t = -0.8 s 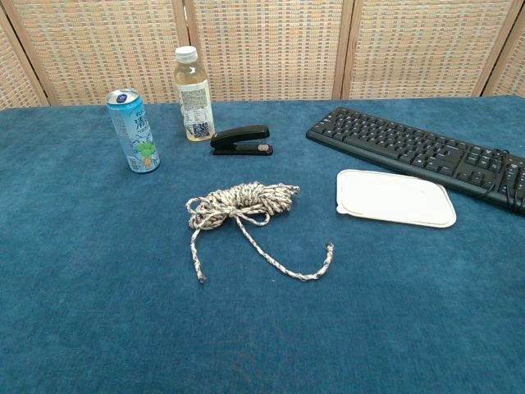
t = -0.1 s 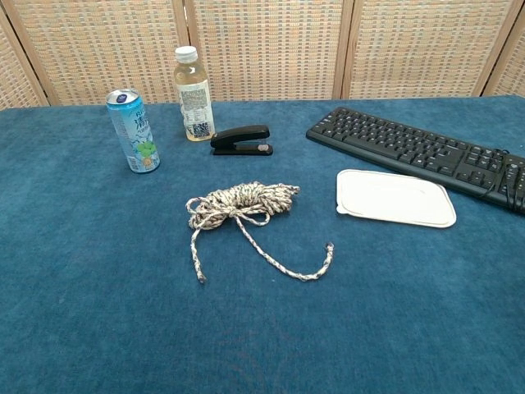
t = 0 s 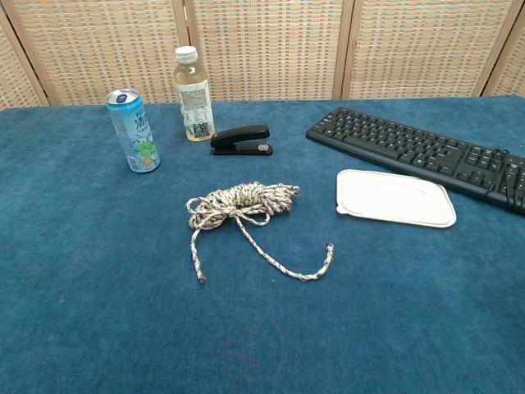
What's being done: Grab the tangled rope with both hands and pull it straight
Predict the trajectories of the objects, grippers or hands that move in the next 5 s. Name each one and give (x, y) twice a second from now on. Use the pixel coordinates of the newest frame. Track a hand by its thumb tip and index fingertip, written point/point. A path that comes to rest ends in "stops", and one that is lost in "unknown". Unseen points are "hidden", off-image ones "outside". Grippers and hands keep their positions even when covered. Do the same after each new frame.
left robot hand: outside outside outside outside outside outside outside (113, 217)/(152, 182) (167, 257)/(198, 237) (182, 273)/(204, 259) (191, 276)/(202, 268)
right robot hand: outside outside (340, 274)/(308, 244) (324, 281)/(304, 260) (313, 281)/(305, 272) (309, 275)/(304, 270) (307, 271)/(303, 266) stops

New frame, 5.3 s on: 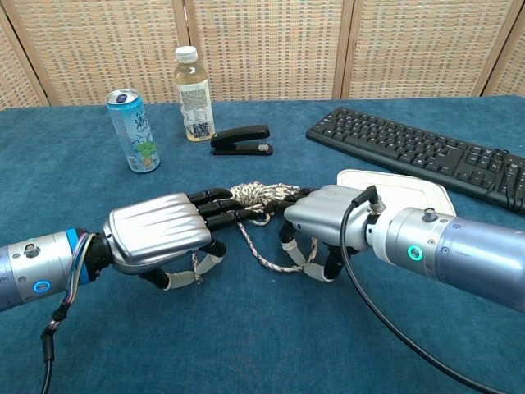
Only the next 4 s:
speckled rope bundle: (245, 213) (245, 213) (244, 209) (231, 218) (226, 218) (229, 219) (232, 220) (236, 225) (237, 226)
left robot hand: (195, 277)/(199, 273) (195, 277)/(196, 274) (179, 249)/(178, 245) (91, 199)/(91, 195) (43, 194)/(43, 190) (8, 193)/(8, 188) (2, 192)/(9, 173) (0, 185)/(39, 104) outside
right robot hand: (306, 268)/(302, 263) (308, 268)/(304, 263) (313, 255)/(309, 250) (337, 219)/(334, 214) (380, 199)/(377, 195) (420, 191)/(417, 187) (435, 196)/(421, 177) (453, 199)/(395, 122) outside

